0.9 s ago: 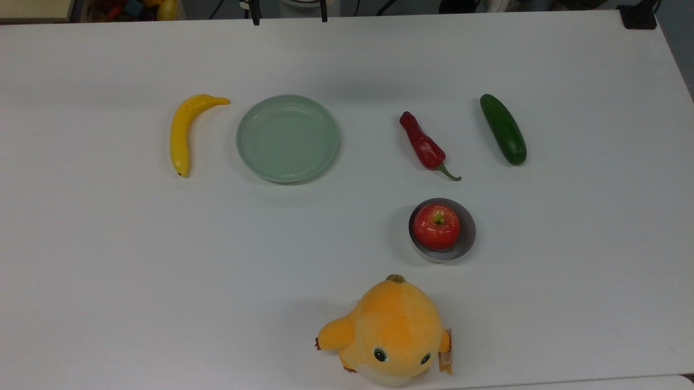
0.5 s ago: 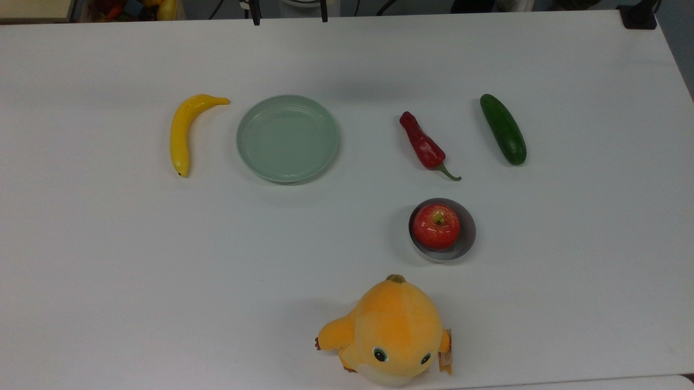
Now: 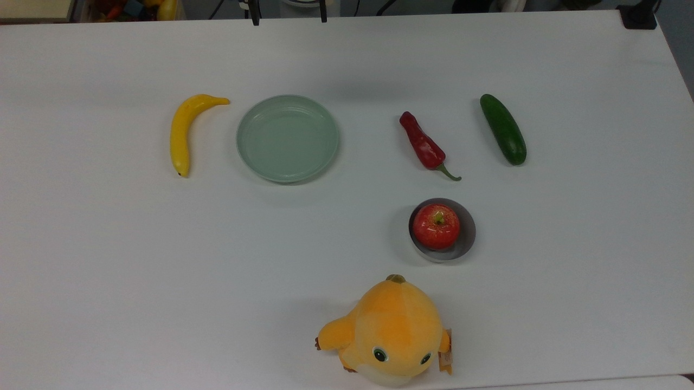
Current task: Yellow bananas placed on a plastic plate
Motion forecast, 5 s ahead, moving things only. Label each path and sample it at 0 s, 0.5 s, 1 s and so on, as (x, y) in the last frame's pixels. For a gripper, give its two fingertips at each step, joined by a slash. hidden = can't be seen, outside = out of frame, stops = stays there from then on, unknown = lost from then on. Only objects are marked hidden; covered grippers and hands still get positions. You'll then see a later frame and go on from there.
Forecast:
yellow banana: (188, 126) (188, 126) (188, 126) (188, 126) (188, 126) (186, 125) (182, 126) (175, 109) (212, 90) (258, 103) (275, 125)
gripper: (259, 20)/(320, 17) (238, 37)/(294, 37) (182, 55)/(232, 62) (154, 95)/(201, 106) (153, 115)/(196, 126) (159, 126)/(193, 134) (169, 130)/(183, 133) (158, 117)/(172, 121) (200, 97)/(215, 100) (244, 108)/(259, 111) (259, 126)/(276, 131)

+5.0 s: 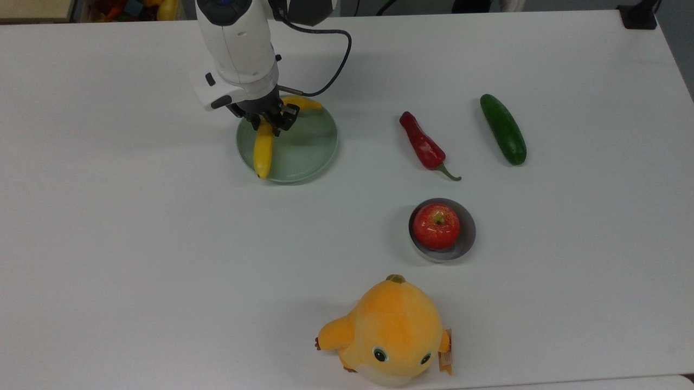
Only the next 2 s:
gripper: (258, 126)/(277, 131) (247, 121)/(290, 133) (234, 83)/(281, 100) (246, 23)/(300, 37) outside/(332, 5)

